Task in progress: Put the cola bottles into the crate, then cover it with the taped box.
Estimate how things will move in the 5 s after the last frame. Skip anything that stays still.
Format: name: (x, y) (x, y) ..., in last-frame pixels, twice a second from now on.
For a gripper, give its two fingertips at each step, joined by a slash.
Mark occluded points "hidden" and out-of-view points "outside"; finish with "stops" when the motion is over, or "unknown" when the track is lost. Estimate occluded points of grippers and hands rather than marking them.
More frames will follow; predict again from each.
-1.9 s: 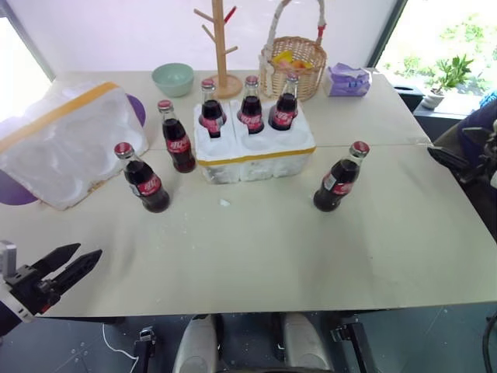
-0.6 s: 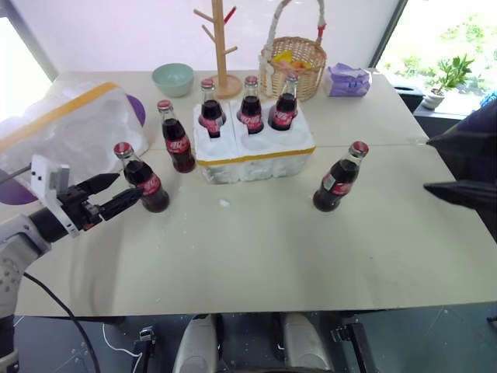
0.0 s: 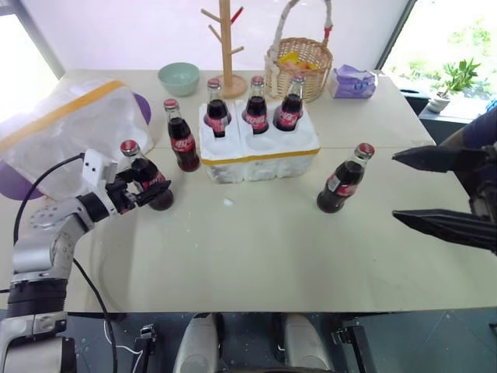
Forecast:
glass cola bottle: (148, 177) (151, 174) (243, 89) (273, 99) (268, 117) (263, 130) stops
glass cola bottle: (181, 138) (181, 138) (181, 138) (181, 138) (181, 138) (181, 138) (181, 138) (181, 138) (181, 138) (166, 132) (179, 79)
left gripper: (148, 169)/(171, 183) (153, 166)/(173, 181) (248, 84)/(267, 96) (278, 96)/(295, 107) (271, 114)/(289, 125) (256, 122)/(277, 134) (212, 124)/(235, 137) (168, 126)/(193, 139) (174, 123)/(197, 132) (163, 119)/(184, 126) (181, 66)/(202, 74)
right gripper: (391, 158)/(391, 213) (374, 169)/(374, 224) (372, 162)/(367, 214) (373, 162)/(362, 209) (371, 159)/(359, 203) (369, 158)/(356, 201) (359, 160)/(348, 202) (350, 162)/(341, 203) stops

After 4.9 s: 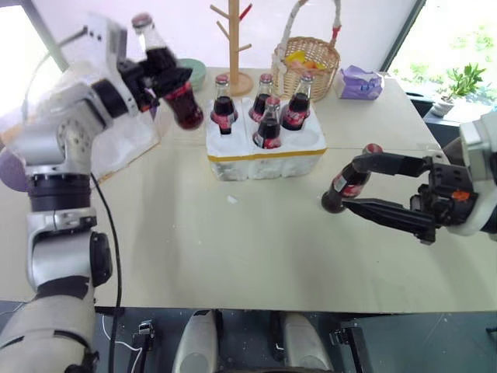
glass cola bottle: (170, 75) (216, 96) (215, 108) (226, 125) (222, 132) stops
glass cola bottle: (344, 180) (344, 180) (344, 180) (344, 180) (344, 180) (344, 180) (344, 180) (340, 174) (322, 145) (303, 115) (298, 128)
left gripper: (172, 62)/(193, 70) (218, 82)/(238, 92) (218, 97)/(237, 109) (227, 119)/(246, 129) (212, 84)/(234, 98) (218, 116)/(233, 142) (227, 148)/(237, 181) (228, 146)/(238, 179) (213, 139)/(226, 171) (197, 133)/(214, 164) (195, 127)/(212, 159)
right gripper: (353, 162)/(341, 202) (353, 162)/(339, 200) (355, 159)/(340, 197) (356, 156)/(340, 194) (361, 165)/(345, 201) (367, 176)/(345, 199) (361, 178)/(335, 190) (340, 166)/(318, 174) (319, 143)/(298, 151) (298, 120)/(279, 127) (298, 114)/(273, 129)

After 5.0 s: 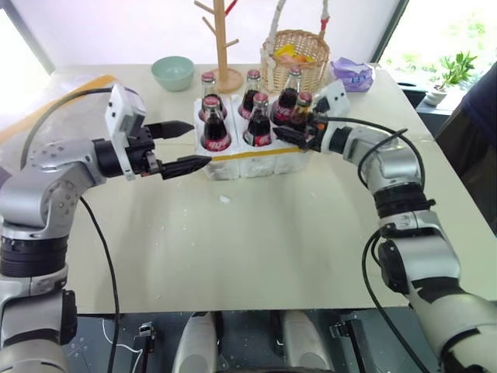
white foam box lid with yellow tape and purple handles: (68, 140) (68, 140) (68, 140) (68, 140) (71, 137) (73, 134) (71, 117) (140, 67) (228, 41) (248, 64) (261, 88)
left gripper: (195, 127)/(212, 159) (44, 122)/(65, 159) outside (4, 159)/(19, 186) (20, 165)/(39, 191) (27, 168)/(42, 186) (26, 156)/(36, 166) (85, 96)/(92, 104) (160, 53)/(165, 59) (178, 73)/(182, 79) (186, 91)/(191, 99)
right gripper: (298, 114)/(273, 129) (352, 95)/(335, 125) (351, 99)/(334, 127) (355, 121)/(335, 145) (363, 121)/(341, 142) (364, 120)/(341, 141) (361, 122)/(339, 145) (365, 130)/(343, 155) (370, 134)/(347, 159) (374, 131)/(349, 153) (374, 129)/(348, 149)

